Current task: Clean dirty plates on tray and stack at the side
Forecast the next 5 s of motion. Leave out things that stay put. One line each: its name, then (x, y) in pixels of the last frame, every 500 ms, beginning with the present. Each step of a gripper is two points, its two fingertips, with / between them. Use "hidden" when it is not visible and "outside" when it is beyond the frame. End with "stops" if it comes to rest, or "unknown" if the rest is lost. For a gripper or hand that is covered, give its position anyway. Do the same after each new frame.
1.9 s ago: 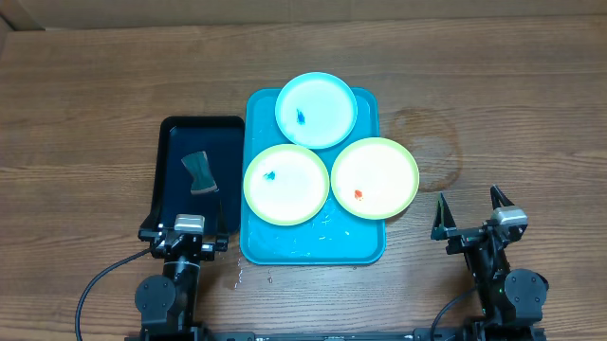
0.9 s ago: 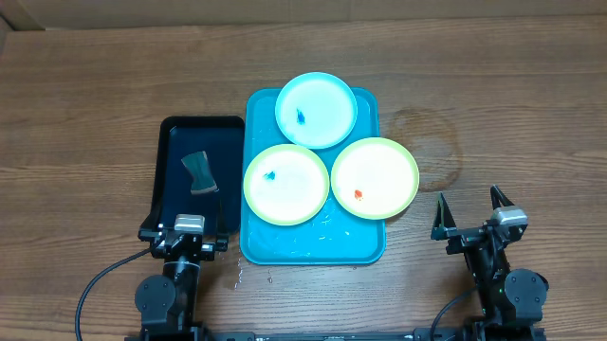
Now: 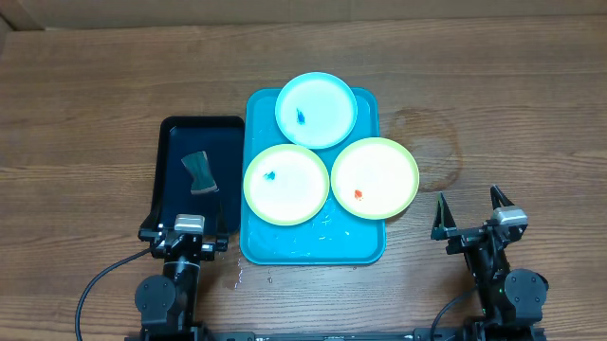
robot's left gripper: (163, 198)/(216, 202) (163, 198)/(216, 202) (163, 198)/(216, 202) (163, 198)/(216, 202) (167, 186)/(225, 198) (107, 126)/(186, 140) (159, 32)/(216, 36) (198, 109)/(198, 109) (191, 169)/(198, 167) (197, 205)/(204, 203) (155, 178)/(205, 159)
robot's right gripper: (437, 195)/(490, 187) (437, 195)/(490, 187) (437, 195)/(490, 187) (437, 195)/(489, 187) (444, 188)/(497, 181) (476, 131)/(547, 127) (428, 79)/(477, 89) (379, 123)/(403, 126) (323, 171)/(346, 170) (318, 179)/(339, 177) (316, 174)/(341, 173)

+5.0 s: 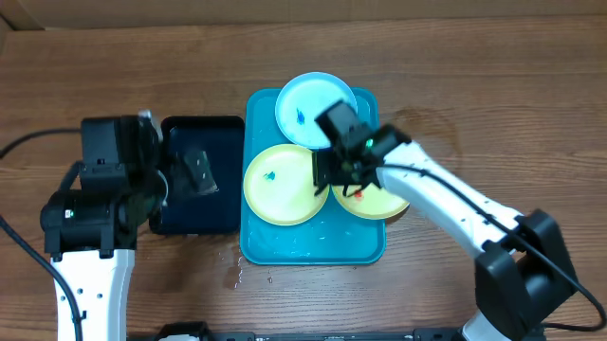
green sponge: (199, 172) hidden hidden (199, 172) (199, 172) (199, 173) (200, 173) (200, 173) (203, 174) (193, 150) (183, 126)
robot's left gripper: (155, 178)/(205, 159) (230, 208)/(234, 207) (222, 210)/(249, 207) (181, 199)/(203, 190) (186, 180)/(198, 174) (200, 174)/(212, 169) (198, 179)/(211, 174) (193, 174)/(203, 170) (197, 179)/(208, 176) (201, 181)/(202, 181) (177, 129)/(177, 129)
robot's right gripper: (316, 174)/(341, 173) (308, 157)/(349, 155) (324, 190)/(350, 189) (381, 173)/(412, 180) (389, 169)/(424, 177) (389, 169)/(424, 177) (389, 169)/(424, 177) (389, 169)/(424, 177) (389, 169)/(424, 177) (390, 174)/(427, 182) (390, 180)/(427, 189)

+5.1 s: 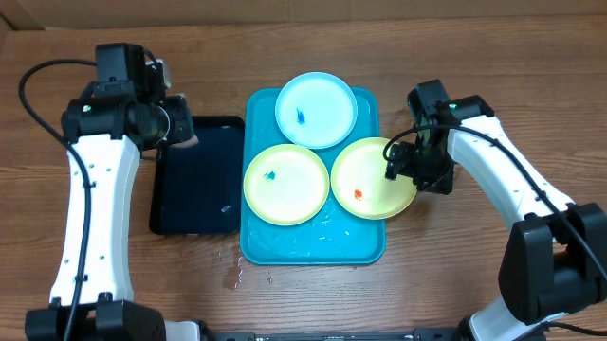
green sponge: (181, 121) (209, 132) (211, 137) (228, 134) (217, 134) (212, 134) (212, 134) (213, 137) (222, 144) (252, 158) (273, 179)
yellow plate with blue stain: (286, 185) (286, 185) (286, 185) (286, 185) (286, 185) (286, 185) (287, 190) (293, 204) (312, 220) (311, 220) (307, 219)
yellow plate with red stain: (375, 178) (375, 178) (373, 178) (373, 178) (374, 178) (374, 178) (374, 178) (377, 177) (389, 171) stops
robot's left gripper: (182, 126)/(183, 126) (208, 135)/(208, 135) (211, 141)/(212, 141) (227, 137)/(227, 137) (217, 138)/(218, 138) (211, 137)/(212, 137) (211, 139)/(211, 139) (213, 140)/(214, 140) (218, 148)/(219, 148) (256, 164)/(256, 164) (279, 185)/(279, 185)
robot's right gripper: (391, 183)/(426, 191) (392, 182)/(422, 188) (390, 178)/(425, 184) (367, 151)/(397, 157) (313, 201)/(314, 201) (301, 208)/(301, 208) (306, 219)/(306, 219) (303, 247)/(307, 247) (312, 235)/(338, 237) (335, 219)/(363, 222) (345, 227)/(353, 228)

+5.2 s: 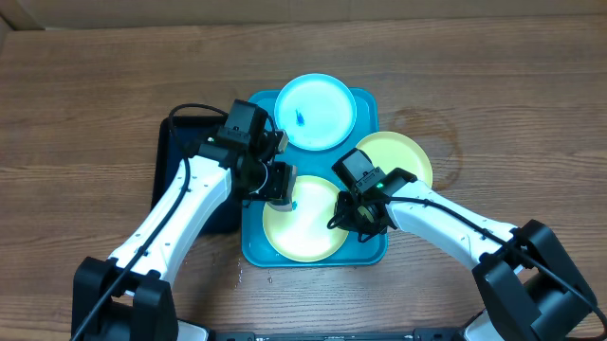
green sponge: (282, 188) (280, 197) (276, 201) (274, 197) (274, 193) (278, 192) (281, 194) (304, 203) (299, 202) (287, 199) (282, 200)
yellow plate with blue stain: (305, 219) (302, 218) (297, 213) (297, 206) (298, 205) (298, 205) (299, 205) (299, 206) (296, 207) (293, 210) (292, 210)
robot's left gripper: (282, 191)/(283, 191) (281, 203)/(281, 203) (277, 205)/(277, 205) (273, 201)/(274, 201) (274, 195)/(275, 195) (277, 195)/(277, 195) (281, 199)/(281, 199) (307, 216)/(307, 216) (289, 189)/(289, 189) (278, 199)/(278, 200) (308, 203)/(308, 203)
robot's right gripper: (345, 226)/(351, 227) (343, 223)/(348, 224) (342, 220)/(343, 220) (336, 218)/(345, 221) (340, 220)/(341, 220) (340, 220)/(341, 220) (341, 221)/(341, 221) (341, 221)/(341, 221) (336, 221)/(336, 221) stops

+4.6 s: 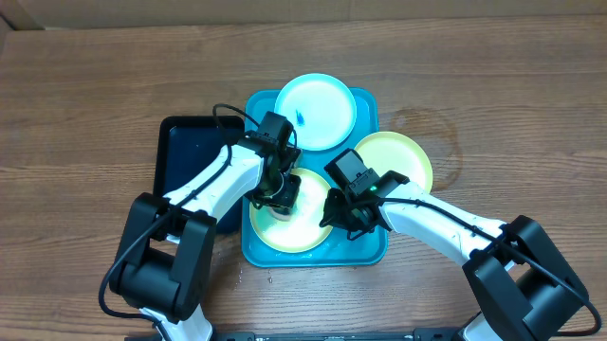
green sponge: (285, 198) (282, 200) (279, 202) (281, 198) (284, 193) (278, 199) (287, 211) (282, 191) (276, 197) (285, 208) (284, 199)
robot's left gripper: (285, 203)/(285, 203) (304, 190)/(304, 190) (277, 208)/(277, 208) (301, 212)/(302, 212) (299, 191)/(299, 191) (271, 211)/(271, 211) (291, 216)/(291, 216) (289, 188)/(290, 188) (269, 210)/(269, 210) (292, 214)/(292, 214) (294, 203)/(294, 203)

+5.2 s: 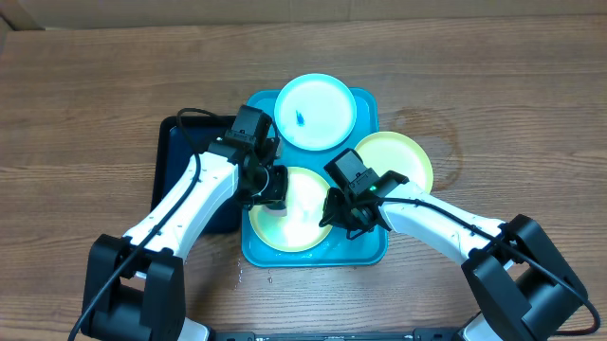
green sponge: (276, 191) (272, 204) (303, 216) (248, 161) (211, 191) (213, 183) (216, 178) (216, 185) (216, 191) stops
robot's left gripper: (279, 196)/(279, 196) (274, 210)/(274, 210) (305, 219)/(305, 219) (246, 166)/(247, 166) (211, 197)/(211, 197) (213, 187)/(213, 187) (215, 182)/(215, 182) (215, 188)/(216, 188) (196, 183)/(224, 177) (148, 162)/(194, 146) (137, 190)/(192, 169)

